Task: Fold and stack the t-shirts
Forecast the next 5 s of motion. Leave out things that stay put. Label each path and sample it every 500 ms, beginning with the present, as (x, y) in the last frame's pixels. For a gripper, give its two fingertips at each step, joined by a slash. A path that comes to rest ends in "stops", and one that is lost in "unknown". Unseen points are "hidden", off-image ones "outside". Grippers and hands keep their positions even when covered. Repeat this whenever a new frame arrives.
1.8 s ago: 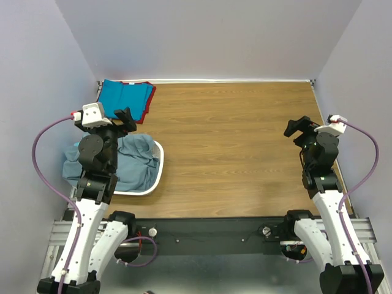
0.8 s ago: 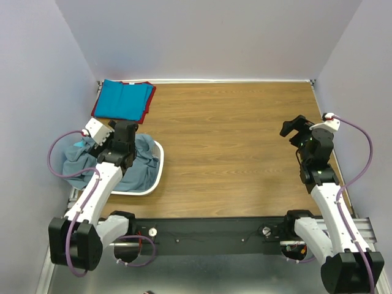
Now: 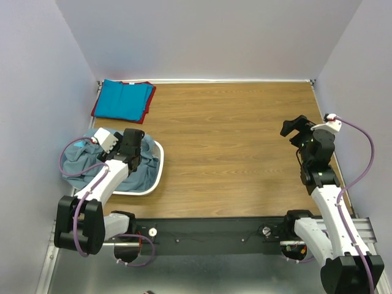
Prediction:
grey-blue t-shirt: (111, 160) (111, 160) (111, 160) (111, 160) (111, 160) (111, 160) (111, 160) (122, 155) (182, 137) (222, 161) (230, 183)
robot's left gripper: (112, 161)/(122, 147) (119, 162)/(125, 153) (120, 150)/(120, 150) (114, 141)/(117, 138) (119, 156)/(128, 144) (119, 162)/(124, 153) (122, 152)/(122, 152) (122, 126)/(122, 126) (167, 83)/(167, 83) (199, 85)/(213, 92) (189, 127)/(206, 130)
robot's right gripper: (286, 121)/(304, 131) (287, 121)/(304, 131) (287, 121)/(305, 131) (286, 122)/(303, 132) (285, 122)/(302, 132) (285, 123)/(301, 133) (285, 123)/(301, 133) (284, 124)/(301, 134) (284, 124)/(300, 134) (282, 125)/(299, 134) (267, 136)/(281, 145)

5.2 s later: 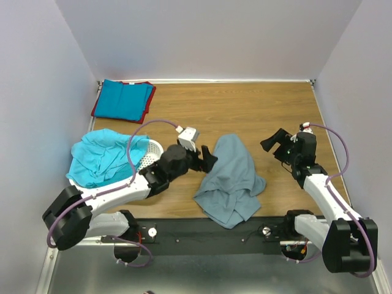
grey-blue t-shirt: (230, 183) (230, 183) (230, 183) (232, 182) (227, 176) (222, 172) (220, 171) (225, 120) (229, 106) (238, 111) (236, 122)
robot's left gripper: (201, 153)/(217, 158) (201, 184)/(214, 188) (199, 194)/(209, 196) (208, 178)/(208, 178) (203, 119)/(203, 119) (194, 123)/(194, 123) (190, 122)/(190, 122) (190, 84)/(190, 84) (182, 84)/(182, 84) (194, 98)/(194, 98) (193, 117)/(204, 119)
robot's right gripper: (262, 142)/(276, 151) (260, 143)/(273, 152) (256, 146)/(269, 155) (255, 147)/(268, 156) (249, 151)/(262, 158) (238, 165)/(252, 171) (244, 176)/(247, 177) (250, 117)/(250, 117) (282, 83)/(282, 83) (280, 59)/(280, 59) (249, 99)/(268, 103)

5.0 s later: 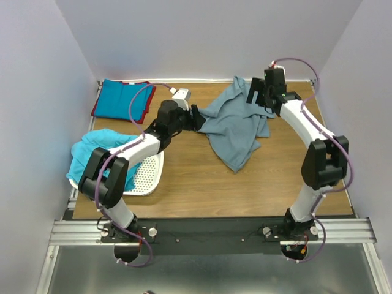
grey-blue t-shirt: (236, 122) (236, 122) (236, 122) (236, 122) (234, 124) (232, 135) (238, 140) stops
robot's left gripper: (193, 117)/(204, 119) (187, 127)/(199, 129) (182, 118)/(195, 119) (187, 122)/(190, 122) (188, 113)/(188, 113) (185, 111)/(185, 111) (188, 128)/(197, 130) (187, 138)/(194, 139) (184, 144)/(191, 144) (183, 146)/(190, 147) (189, 148)/(189, 148)
robot's right gripper: (249, 100)/(268, 103) (244, 139)/(261, 144) (241, 144)/(258, 150) (244, 146)/(250, 148) (253, 134)/(253, 134) (279, 110)/(279, 110) (262, 121)/(282, 126) (259, 132)/(277, 137) stops

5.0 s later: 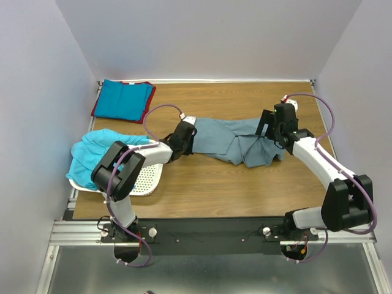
grey-blue t-shirt: (238, 140) (212, 130) (178, 141) (177, 141) (176, 141) (176, 141) (174, 141) (182, 139) (191, 137) (197, 136) (198, 136)
robot's left gripper: (189, 148)/(189, 148) (158, 82)/(158, 82) (154, 92)/(154, 92) (156, 99)/(156, 99) (158, 104)/(158, 104) (158, 103)/(158, 103) (152, 102)/(152, 102) (130, 78)/(130, 78) (128, 92)/(128, 92) stops
robot's right gripper: (259, 129)/(278, 135) (258, 127)/(277, 132) (244, 149)/(259, 153) (211, 157)/(225, 158) (190, 148)/(202, 147) (186, 153)/(194, 152) (195, 148)/(195, 148) (277, 90)/(277, 90) (271, 136)/(271, 136) (262, 150)/(263, 150) (242, 130)/(257, 133)

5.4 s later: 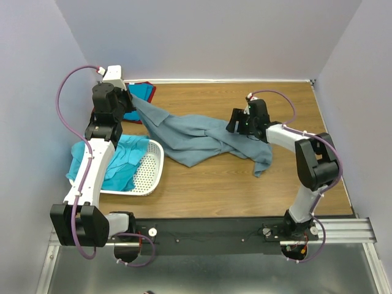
grey-blue t-shirt: (200, 137) (201, 147) (201, 151) (201, 151) (201, 151) (204, 151) (211, 149) (215, 118) (220, 104) (228, 129) (223, 126)
robot's left gripper: (131, 95)/(131, 95) (132, 95)/(132, 95) (134, 95)/(134, 95) (135, 95)/(135, 95) (135, 95)/(135, 95) (135, 95)/(135, 95) (140, 98)/(140, 98) (135, 61)/(135, 61) (97, 54)/(97, 54) (94, 47)/(94, 47) (129, 40)/(129, 40)
robot's right gripper: (226, 128)/(240, 130) (226, 151)/(238, 153) (230, 143)/(245, 145) (236, 141)/(251, 144) (235, 140)/(248, 141) (238, 138)/(243, 139) (253, 129)/(253, 129) (283, 67)/(283, 67) (364, 41)/(364, 41) (391, 44)/(391, 44) (354, 51)/(354, 51)

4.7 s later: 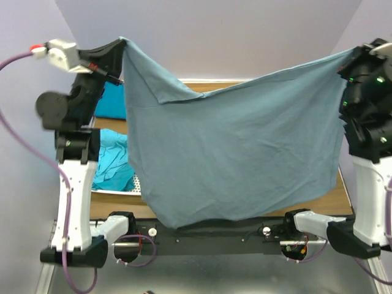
grey-blue t-shirt: (232, 143) (218, 115) (218, 131) (228, 171) (240, 144) (244, 156) (244, 156) (244, 156) (244, 156) (245, 151) (246, 150)
robot's left gripper: (121, 39)/(121, 39) (113, 52)/(113, 52) (63, 115)/(63, 115) (77, 73)/(77, 73) (177, 25)/(177, 25) (187, 38)/(203, 44) (194, 110)/(209, 114) (197, 125)/(212, 128) (200, 123)/(213, 124) (200, 114)/(213, 114) (207, 119)/(221, 120)
robot's right gripper: (361, 47)/(361, 47) (370, 55)/(370, 55) outside outside (365, 60)/(365, 60) (349, 65)/(374, 77) (293, 109)/(312, 119) (274, 132)/(291, 141) (269, 139)/(285, 148) (269, 125)/(284, 134) (266, 120)/(282, 128)

